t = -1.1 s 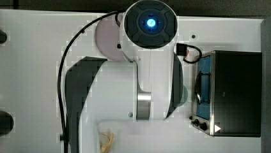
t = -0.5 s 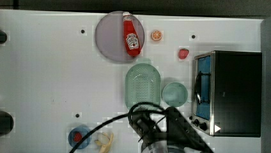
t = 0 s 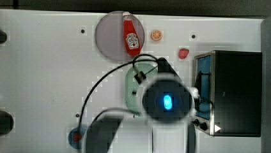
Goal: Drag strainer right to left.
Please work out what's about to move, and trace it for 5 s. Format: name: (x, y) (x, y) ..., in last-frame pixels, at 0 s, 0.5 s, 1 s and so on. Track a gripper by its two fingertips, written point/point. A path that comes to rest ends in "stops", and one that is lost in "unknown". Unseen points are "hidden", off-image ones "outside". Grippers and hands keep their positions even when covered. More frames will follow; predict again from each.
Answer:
green oval strainer: (143, 87) (143, 87) (143, 89) (143, 90) (142, 88) (130, 87) (112, 87) (96, 87) (87, 87) (78, 87) (66, 86)
gripper: (158, 104)/(142, 82) (147, 101)/(139, 83) (140, 91)/(137, 72) (135, 105)/(132, 89) (135, 100)/(133, 84) (121, 102)/(120, 84) (102, 102)/(101, 85) (89, 101)/(87, 84) (83, 100)/(82, 83) (70, 101)/(70, 84) (55, 98)/(54, 81)

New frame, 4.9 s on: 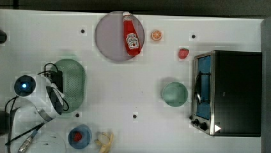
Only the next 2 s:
green oval strainer: (67, 86) (62, 86) stops
gripper: (57, 97)/(57, 81) (54, 98)/(53, 81) (51, 98)/(50, 82) (59, 104)/(56, 87) (55, 88)/(45, 67)

